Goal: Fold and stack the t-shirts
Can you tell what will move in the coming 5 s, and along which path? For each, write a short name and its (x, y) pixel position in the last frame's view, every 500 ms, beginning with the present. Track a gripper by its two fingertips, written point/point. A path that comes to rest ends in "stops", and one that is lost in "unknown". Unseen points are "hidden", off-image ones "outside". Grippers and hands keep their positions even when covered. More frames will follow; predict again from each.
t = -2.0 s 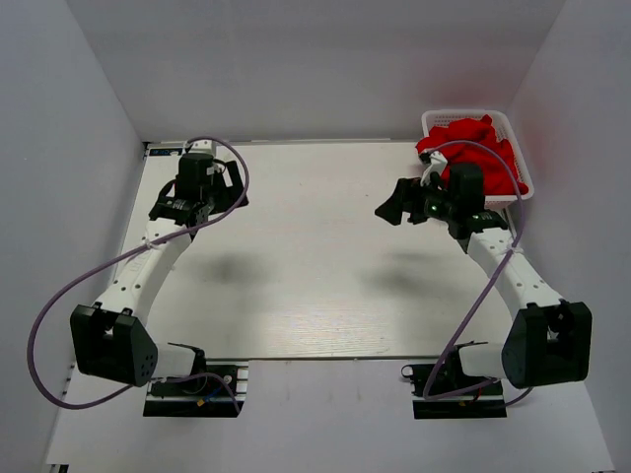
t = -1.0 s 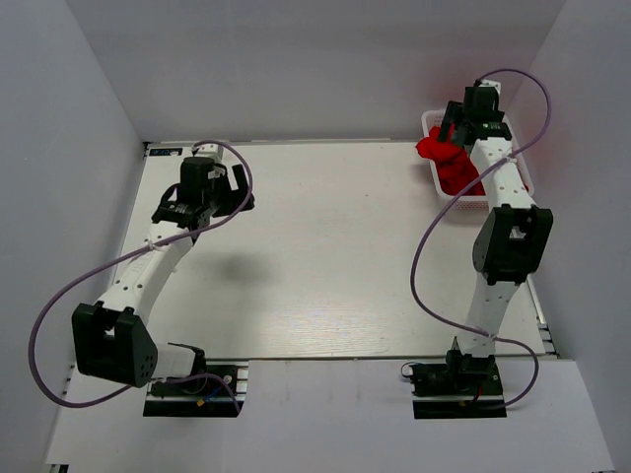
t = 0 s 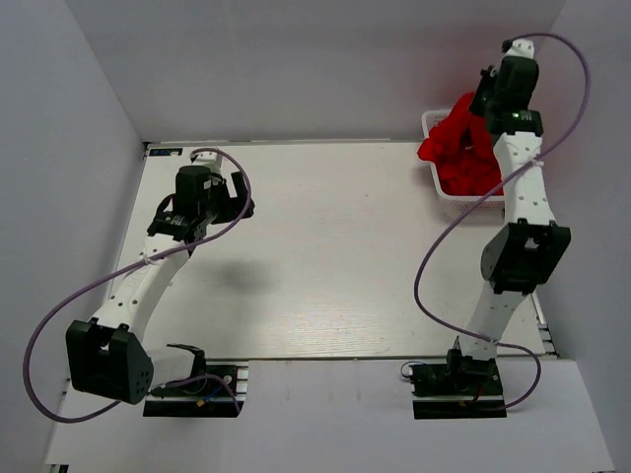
red t-shirt: (461, 135) (365, 138) (310, 241) (311, 251) (312, 251) (311, 251) (310, 248) (338, 214) (344, 191) (340, 202) (334, 211)
robot's left gripper: (222, 208)/(253, 203) (217, 198)/(250, 193) (200, 227)/(232, 215) (229, 265)/(258, 255) (269, 291)/(294, 292) (286, 288)/(299, 289) (284, 278)/(284, 278) (250, 194)/(250, 194) (237, 133)/(237, 133) (243, 75)/(243, 75) (228, 233)/(260, 232)
robot's right gripper: (476, 99)/(476, 99) (388, 61)/(388, 61) (349, 197)/(352, 195) (355, 222)/(382, 215) (351, 247)/(380, 237) (342, 249)/(369, 243) (361, 242)/(361, 242) (418, 188)/(418, 188) (437, 125)/(437, 125) (411, 58)/(411, 58) (379, 238)/(397, 236)

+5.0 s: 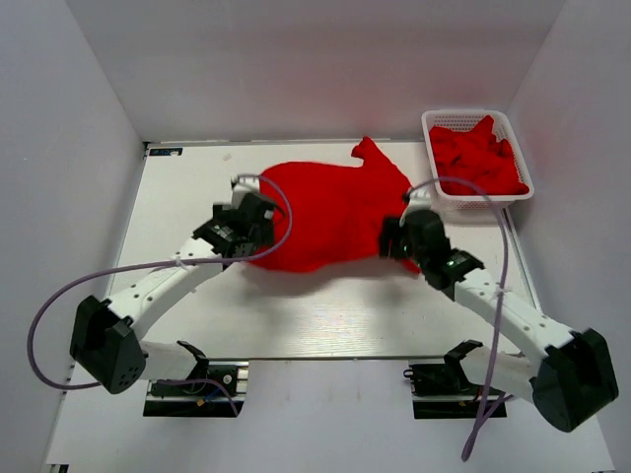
red t-shirt: (333, 212) (332, 217) (332, 217) (330, 218) (319, 224) (319, 234) (318, 235) (318, 235) (319, 237) (321, 242) (321, 242)
robot's left gripper: (228, 233)/(260, 232) (230, 247)/(264, 242) (246, 225)/(275, 221) (239, 231)/(266, 224) (225, 243)/(253, 234) (222, 250)/(250, 240) (221, 255)/(250, 246) (221, 256)/(250, 248) (221, 256)/(249, 248) (221, 257)/(249, 248) (215, 248)/(245, 239)
robot's right gripper: (379, 238)/(397, 237) (376, 241)/(406, 241) (390, 246)/(420, 250) (409, 255)/(431, 259) (415, 262)/(415, 262) (415, 294)/(437, 303) (387, 263)/(411, 265) (381, 264)/(402, 265) (388, 270)/(388, 270) (386, 332)/(399, 335) (384, 292)/(407, 294)

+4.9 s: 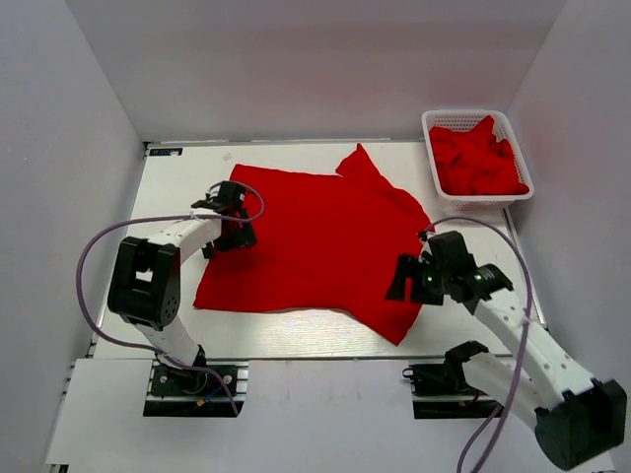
red t-shirt: (321, 242) (321, 242) (321, 242) (321, 243) (321, 243) (321, 243) (322, 240) (323, 233) (324, 227) (324, 220) (325, 219)
robot's left gripper: (215, 255)/(245, 247) (207, 275)/(236, 262) (187, 317)/(213, 295) (200, 303)/(202, 300) (203, 300)/(203, 300) (204, 299)/(204, 299) (206, 286)/(206, 286) (214, 243)/(214, 243) (224, 218)/(224, 218) (230, 202)/(230, 202) (214, 205)/(240, 193)
robot's right gripper: (386, 296)/(409, 299) (362, 264)/(385, 264) (357, 258)/(381, 259) (356, 262)/(380, 263) (346, 265)/(367, 263) (355, 269)/(355, 269) (366, 249)/(366, 249) (375, 231)/(375, 231) (373, 210)/(373, 210) (371, 196)/(371, 196) (356, 202)/(385, 195)

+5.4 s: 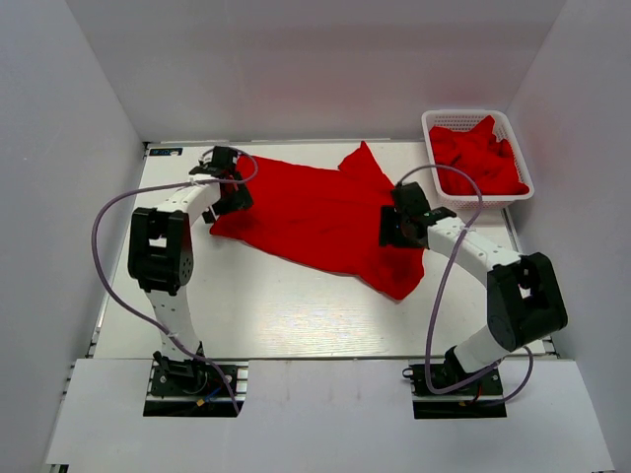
red t-shirt: (325, 219) (325, 219) (325, 219) (327, 215) (327, 215) (327, 215) (321, 225) (318, 250) (317, 259) stops
robot's left gripper: (216, 220)/(243, 209) (218, 236)/(245, 226) (217, 236)/(244, 226) (216, 237)/(243, 226) (216, 236)/(243, 226) (215, 237)/(242, 226) (213, 253)/(240, 241) (206, 308)/(234, 290) (208, 242)/(236, 225) (205, 245)/(233, 231) (203, 245)/(231, 231)
robot's right gripper: (382, 242)/(403, 243) (381, 271)/(383, 271) (391, 253)/(391, 253) (403, 227)/(403, 227) (401, 238)/(411, 238) (377, 247)/(403, 246) (377, 268)/(402, 275) (401, 288)/(428, 301) (375, 251)/(403, 251) (361, 254)/(380, 249) (365, 252)/(365, 252)

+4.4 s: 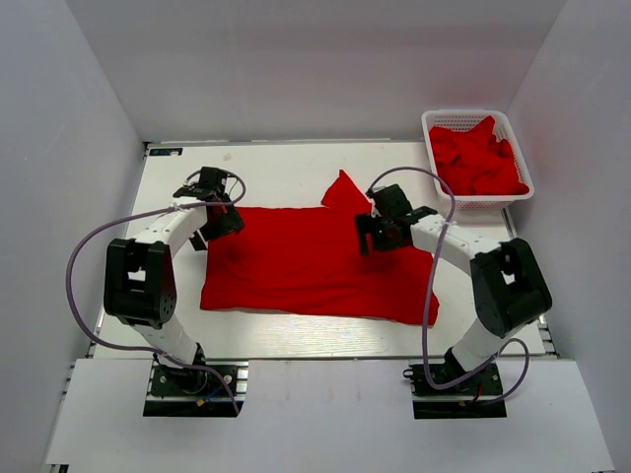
red t-shirt: (317, 259) (317, 259) (317, 259) (317, 258) (317, 258) (317, 258) (317, 258) (318, 257) (319, 261) (319, 267) (319, 272)
robot's left gripper: (206, 247)/(234, 233) (203, 244)/(232, 231) (202, 245)/(231, 232) (203, 243)/(232, 230) (198, 227)/(225, 215) (201, 217)/(227, 206) (218, 205)/(218, 205) (223, 210)/(223, 210) (215, 210)/(215, 210) (206, 229)/(206, 229) (205, 248)/(205, 248)
robot's right gripper: (361, 251)/(386, 246) (366, 253)/(366, 253) (351, 236)/(351, 236) (332, 238)/(353, 225) (328, 189)/(354, 182) (329, 181)/(353, 177) (338, 176)/(338, 176) (347, 168)/(347, 168) (369, 184)/(369, 184) (375, 223)/(375, 223) (376, 268)/(376, 267)

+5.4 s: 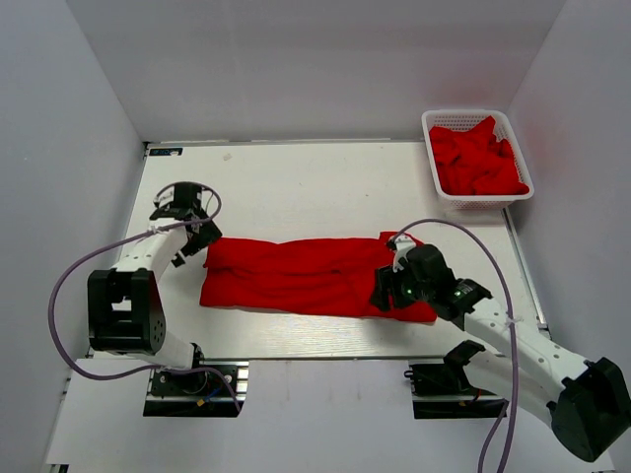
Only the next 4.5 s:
red t-shirt: (318, 277) (318, 277) (318, 277) (319, 278) (319, 280) (319, 283) (319, 284) (319, 282) (320, 257) (327, 251)
robot's left gripper: (184, 261)/(211, 243) (208, 245)/(234, 228) (218, 260)/(245, 246) (217, 260)/(244, 246) (218, 260)/(244, 246) (217, 259)/(243, 245) (216, 259)/(243, 245) (215, 259)/(242, 246) (224, 274)/(250, 259) (250, 317)/(277, 308)
robot's right gripper: (370, 299)/(388, 292) (372, 245)/(403, 245) (388, 246)/(405, 248) (391, 245)/(391, 245) (414, 277)/(414, 277) (410, 270)/(439, 283) (377, 255)/(406, 260) (390, 260)/(416, 272) (367, 205)/(389, 216) (348, 172)/(369, 177)

